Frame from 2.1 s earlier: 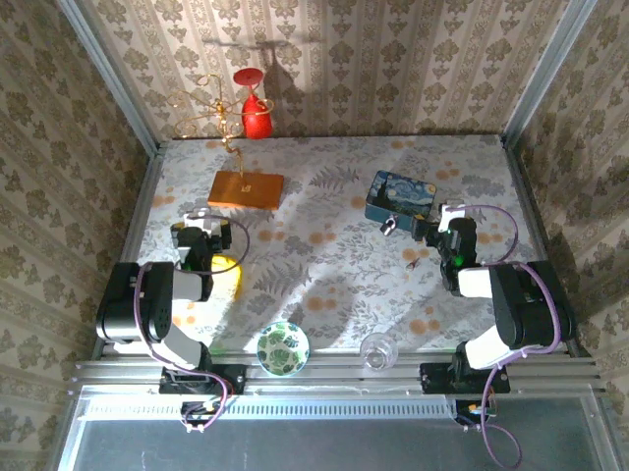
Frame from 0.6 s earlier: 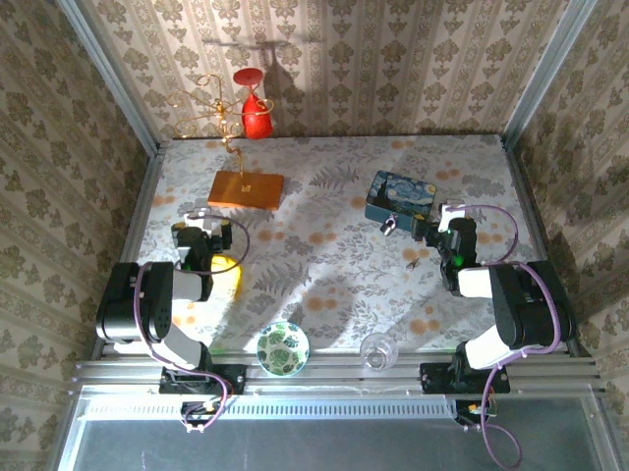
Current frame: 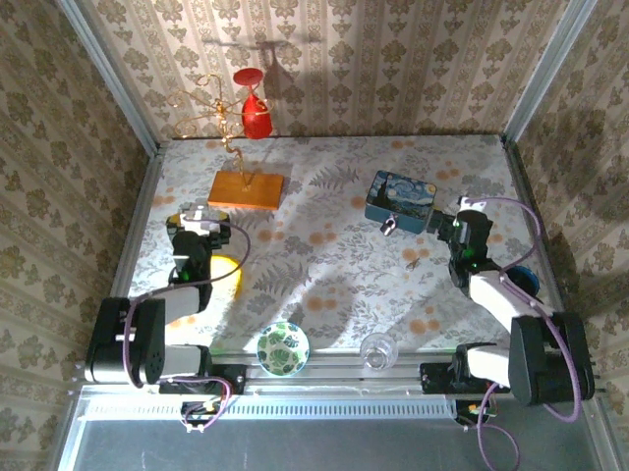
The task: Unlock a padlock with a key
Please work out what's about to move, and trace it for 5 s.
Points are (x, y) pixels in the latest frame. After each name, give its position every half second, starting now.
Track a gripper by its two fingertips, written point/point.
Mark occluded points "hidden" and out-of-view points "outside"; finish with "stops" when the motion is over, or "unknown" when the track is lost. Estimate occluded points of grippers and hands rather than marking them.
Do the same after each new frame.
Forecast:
robot's left gripper: (182, 214)/(219, 211) (185, 212)/(223, 207) (207, 221)/(241, 216) (215, 221)/(247, 218) (218, 222)/(250, 219) (221, 221)/(253, 218) (222, 220)/(254, 217) (224, 218)/(255, 216) (224, 216)/(256, 214) (226, 212)/(257, 207) (221, 215)/(248, 204)
robot's right gripper: (442, 206)/(478, 215) (457, 227)/(485, 243) (417, 256)/(436, 265) (406, 253)/(421, 260) (407, 256)/(417, 262) (407, 257)/(414, 262) (406, 257)/(412, 262) (408, 258)/(411, 260) (403, 258)/(403, 258) (384, 253)/(384, 253) (361, 245)/(361, 245)

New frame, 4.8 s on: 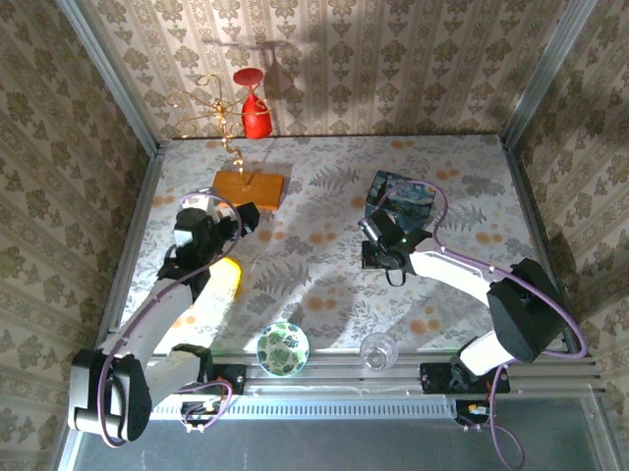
robot's left gripper: (222, 212)/(252, 203) (227, 220)/(253, 209) (246, 215)/(267, 209) (245, 213)/(268, 208) (243, 213)/(267, 208) (243, 214)/(267, 208) (244, 218)/(268, 212) (258, 216)/(280, 214) (278, 214)/(297, 227) (306, 227)/(318, 245) (312, 219)/(323, 233)
robot's right gripper: (373, 250)/(373, 250) (351, 245)/(351, 245) (336, 225)/(336, 225) (343, 241)/(349, 239) (331, 254)/(343, 250) (338, 259)/(338, 259) (336, 248)/(337, 248) (335, 234)/(335, 233) (325, 217)/(325, 217) (317, 206)/(317, 206) (315, 211)/(316, 211)

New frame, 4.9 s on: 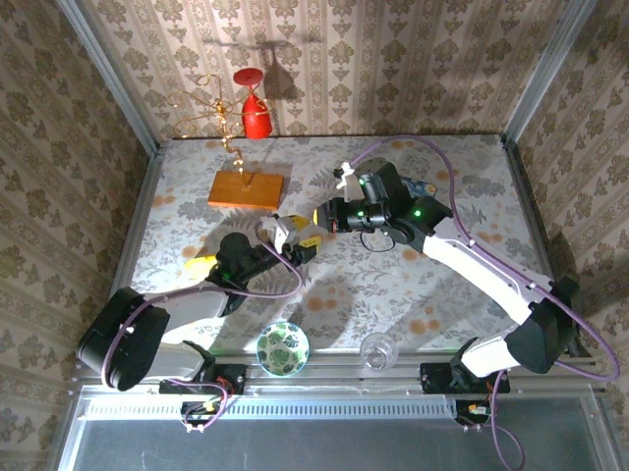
small silver key: hidden hidden hidden hidden hidden hidden (314, 251) (319, 248) (326, 242) (333, 236) (329, 225)
robot's left gripper: (311, 221)/(322, 236) (315, 216)/(324, 229) (322, 221)/(322, 221) (322, 230)/(322, 230) (316, 248)/(316, 248) (315, 263)/(315, 264) (315, 269)/(315, 269) (316, 270)/(316, 270) (314, 267)/(314, 271) (303, 228)/(314, 256) (313, 202)/(318, 211)
robot's right gripper: (315, 211)/(315, 211) (315, 211)/(315, 211) (318, 211)/(318, 211) (331, 211)/(336, 211) (342, 225)/(353, 218) (327, 248)/(336, 236) (315, 257)/(321, 245) (311, 260)/(316, 250) (314, 254)/(314, 254) (338, 230)/(338, 230) (335, 214)/(335, 214)

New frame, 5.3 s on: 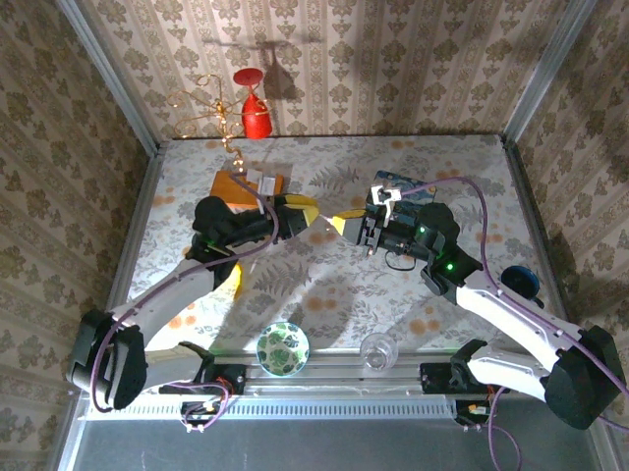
small silver key: (326, 219) (326, 219) (326, 219) (327, 222) (328, 225) (328, 228) (327, 230) stops
robot's left gripper: (317, 203)/(318, 209) (323, 212)/(325, 218) (324, 212)/(325, 215) (326, 212)/(327, 216) (328, 215)/(328, 215) (323, 221)/(323, 221) (328, 232)/(328, 232) (326, 232)/(326, 232) (326, 232)/(326, 232) stops
robot's right gripper: (336, 213)/(336, 213) (334, 212)/(334, 212) (334, 212)/(334, 212) (334, 212)/(334, 212) (334, 215)/(336, 213) (338, 227)/(344, 219) (324, 232)/(327, 223) (325, 232)/(327, 225) (325, 235)/(327, 227) stops

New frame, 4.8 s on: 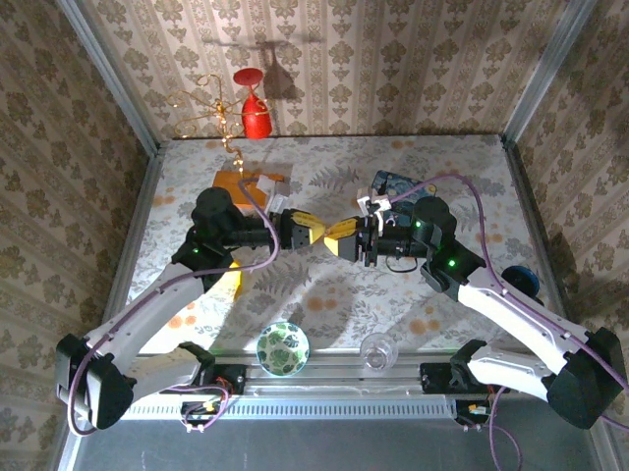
blue patterned tin box: (400, 201) (400, 201) (400, 201) (400, 201) (400, 201) (394, 200) (376, 198) (352, 207) (334, 220) (330, 224) (330, 224)
small metal padlock: hidden hidden hidden hidden (388, 226) (387, 225) (374, 224) (356, 233) (344, 247) (342, 251) hidden
robot's left gripper: (325, 228)/(325, 228) (324, 222)/(324, 228) (304, 194)/(322, 211) (313, 194)/(342, 200) (340, 187)/(368, 189) (360, 189)/(386, 189) (351, 196)/(368, 195) (322, 212)/(338, 209) (306, 234)/(335, 229) (293, 246)/(323, 239) (325, 256)/(351, 255)
robot's right gripper: (325, 234)/(327, 229) (327, 230)/(327, 229) (361, 209)/(361, 209) (441, 216)/(441, 216) (448, 211)/(448, 211) (438, 198)/(438, 198) (415, 194)/(416, 194) (384, 194)/(384, 194) (366, 201)/(366, 201) (393, 206)/(393, 206) (403, 224)/(403, 224)

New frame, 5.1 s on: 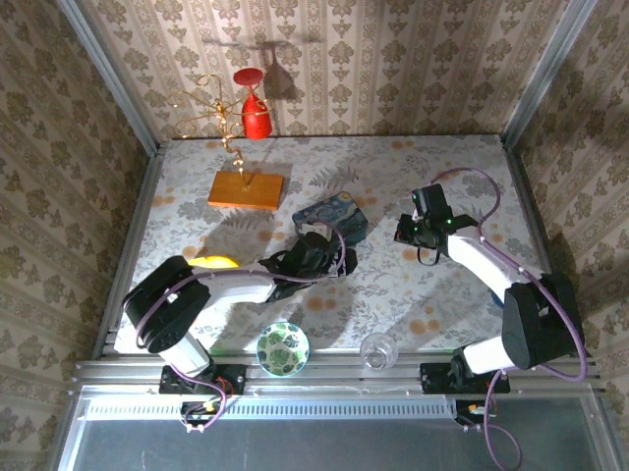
small silver key: hidden hidden hidden hidden hidden hidden hidden hidden hidden (382, 257) (363, 265)
robot's left gripper: (328, 257)/(353, 255) (325, 251)/(351, 249) (330, 247)/(357, 246) (330, 246)/(356, 245) (331, 243)/(353, 243) (332, 245)/(350, 244) (332, 245)/(352, 245) (332, 244)/(348, 243) (336, 244)/(346, 243) (345, 251)/(354, 249) (347, 251)/(356, 248)
robot's right gripper: (404, 228)/(404, 228) (405, 240)/(405, 240) (402, 242)/(403, 242) (404, 237)/(404, 237) (404, 237)/(404, 237) (404, 239)/(404, 239) (404, 240)/(404, 241) (404, 243)/(404, 243) (402, 250)/(402, 250) (380, 259)/(380, 259) (360, 271)/(360, 271)

